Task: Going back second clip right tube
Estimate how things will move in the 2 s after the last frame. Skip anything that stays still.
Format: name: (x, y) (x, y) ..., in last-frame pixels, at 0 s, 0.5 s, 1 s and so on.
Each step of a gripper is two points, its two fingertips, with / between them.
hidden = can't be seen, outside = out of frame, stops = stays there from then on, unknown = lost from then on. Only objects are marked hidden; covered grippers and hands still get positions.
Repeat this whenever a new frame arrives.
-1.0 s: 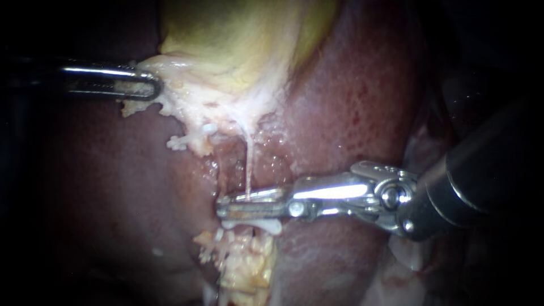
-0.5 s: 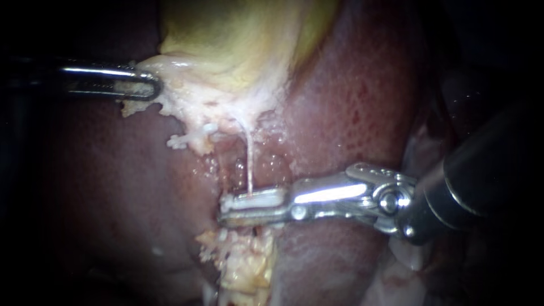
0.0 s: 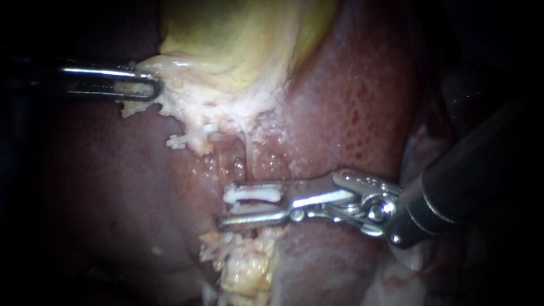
white surgical clip: (252, 195) (253, 178) (252, 179) (253, 180) (259, 182)
right gripper: (226, 188)/(217, 224) (235, 165)/(231, 202) (271, 161)/(268, 205) (304, 156)/(302, 206) (322, 149)/(322, 205)

